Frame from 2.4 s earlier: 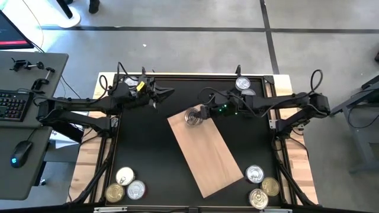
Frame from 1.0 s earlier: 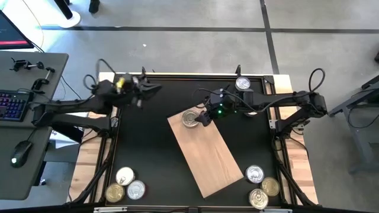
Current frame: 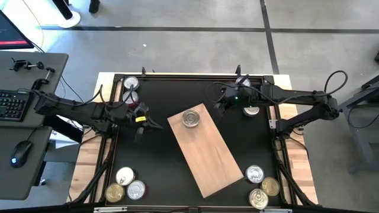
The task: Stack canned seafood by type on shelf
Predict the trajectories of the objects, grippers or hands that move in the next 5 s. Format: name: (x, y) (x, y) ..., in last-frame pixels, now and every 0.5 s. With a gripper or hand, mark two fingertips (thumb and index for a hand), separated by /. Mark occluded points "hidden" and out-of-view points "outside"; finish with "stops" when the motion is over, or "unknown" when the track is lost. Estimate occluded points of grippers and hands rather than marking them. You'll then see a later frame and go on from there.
purple-labelled seafood can: (251, 109) (251, 109) (251, 109) (232, 104) (212, 99) (194, 98) (180, 102) (176, 104) stops
left gripper: (162, 128)/(163, 127) (163, 127)/(163, 125) (165, 116)/(165, 115) (161, 107)/(161, 106) (156, 98)/(156, 97) (152, 92)/(152, 91) (150, 94)/(150, 93) (154, 98)/(154, 97) (164, 101)/(164, 100) (167, 103)/(168, 102) (168, 105)/(169, 104)
right gripper: (213, 107)/(219, 117) (233, 105)/(238, 112) (238, 106)/(243, 114) (221, 103)/(227, 109) (203, 99)/(212, 105) (187, 99)/(199, 103) (175, 106)/(188, 106) (170, 100)/(181, 99) (173, 96)/(181, 99) (176, 95)/(182, 102) (176, 93)/(181, 100)

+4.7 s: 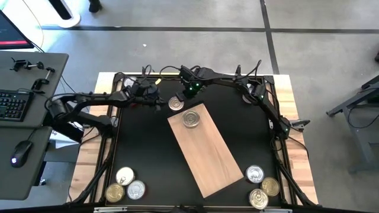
purple-labelled seafood can: (176, 104) (177, 103) (177, 103) (177, 103) (177, 103) (175, 103) (173, 102) (170, 98) (167, 95) stops
left gripper: (167, 104)/(168, 103) (169, 106)/(170, 104) (171, 107)/(172, 105) (172, 107)/(172, 104) (172, 108)/(173, 104) (175, 109)/(175, 100) (177, 109)/(175, 96) (177, 108)/(172, 93) (170, 102)/(167, 89) (165, 99)/(165, 88) (166, 99)/(166, 89)
right gripper: (176, 95)/(182, 101) (175, 93)/(180, 100) (175, 92)/(179, 98) (175, 94)/(180, 99) (175, 97)/(180, 99) (174, 94)/(180, 98) (173, 87)/(178, 93) (172, 83)/(175, 90) (170, 80)/(173, 88) (169, 79)/(172, 87) (168, 83)/(172, 90)

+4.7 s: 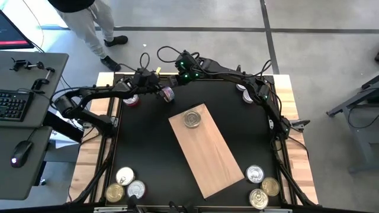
purple-labelled seafood can: (166, 94) (169, 95) (172, 96) (173, 96) (173, 97) (172, 98) (172, 102) (172, 100) (171, 94) (170, 87) (181, 87)
left gripper: (165, 99)/(165, 88) (166, 99)/(167, 89) (163, 94)/(165, 88) (161, 91)/(163, 88) (160, 91)/(160, 89) (159, 92)/(159, 90) (159, 92)/(159, 91) (159, 93)/(159, 91) (158, 91)/(158, 89) stops
right gripper: (169, 79)/(172, 87) (168, 85)/(172, 92) (169, 91)/(175, 96) (169, 96)/(177, 99) (168, 98)/(177, 101) (167, 100)/(178, 104) (167, 104)/(178, 107) (166, 102)/(177, 105) (166, 96)/(176, 99) (166, 89)/(175, 93) (179, 88)/(186, 92)

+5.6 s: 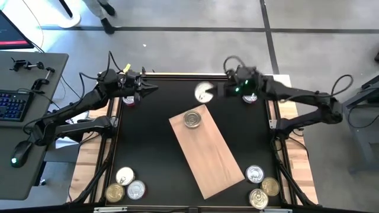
purple-labelled seafood can: (204, 92) (200, 101) (195, 111) (192, 114) stops
left gripper: (159, 88)/(159, 86) (168, 96)/(170, 94) (178, 105)/(181, 101) (188, 109)/(189, 107) (188, 109)/(189, 108) (187, 110)/(189, 108) (187, 110)/(189, 108) (187, 110)/(188, 108) (187, 110)/(188, 108) (187, 110)/(188, 108) (188, 118)/(189, 115)
right gripper: (205, 91)/(208, 93) (201, 99)/(204, 102) (196, 108)/(199, 111) (192, 112)/(195, 115) (192, 112)/(195, 115) (192, 112)/(195, 115) (191, 112)/(195, 115) (190, 113)/(194, 115) stops

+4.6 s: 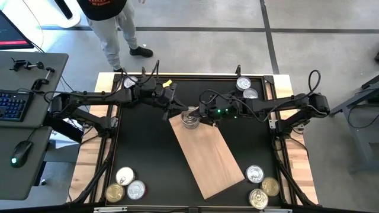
left gripper: (187, 110)/(188, 108) (188, 118)/(190, 116) (189, 119)/(191, 116) (183, 114)/(186, 112) (174, 104)/(176, 102) (166, 96)/(166, 94) (161, 91)/(162, 89) (161, 88)/(161, 87) (166, 83)/(166, 81) (172, 77)/(172, 75) (175, 75)/(175, 73)
right gripper: (188, 114)/(192, 116) (189, 114)/(192, 116) (190, 113)/(195, 116) (192, 115)/(201, 120) (200, 101)/(206, 107) (205, 93)/(210, 99) (210, 93)/(214, 99) (229, 91)/(232, 100) (235, 91)/(240, 100) (239, 90)/(245, 100) (235, 94)/(245, 101)

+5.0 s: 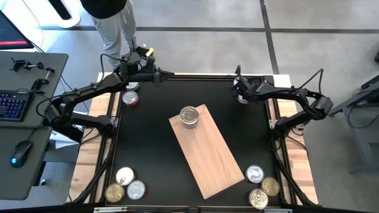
silver-lidded seafood can: (244, 97) (214, 99) (195, 101) (195, 101) (195, 101) (195, 101) (194, 101) (194, 101) (194, 101) hidden hidden
left gripper: (175, 75)/(175, 73) (173, 73)/(173, 72) (171, 77)/(171, 75) (177, 86)/(178, 85) (183, 96)/(184, 94) (188, 103)/(190, 100) stops
right gripper: (235, 94)/(245, 101) (208, 94)/(217, 103) (195, 86)/(200, 91) (202, 89)/(208, 95) (203, 93)/(209, 100) (202, 96)/(208, 102) (203, 92)/(208, 97) (201, 91)/(203, 96) (198, 91)/(199, 98) (187, 93)/(190, 99) (182, 91)/(184, 98)
hand on the left: outside outside outside (98, 34)/(95, 38) (84, 35)/(81, 38) (76, 35)/(73, 39) (104, 30)/(101, 34) (145, 14)/(142, 18) outside outside outside
hand on the right: outside outside (131, 8)/(135, 11) (128, 4)/(131, 6) (112, 12)/(116, 16) (101, 18)/(106, 24) (118, 7)/(123, 11) outside outside outside outside

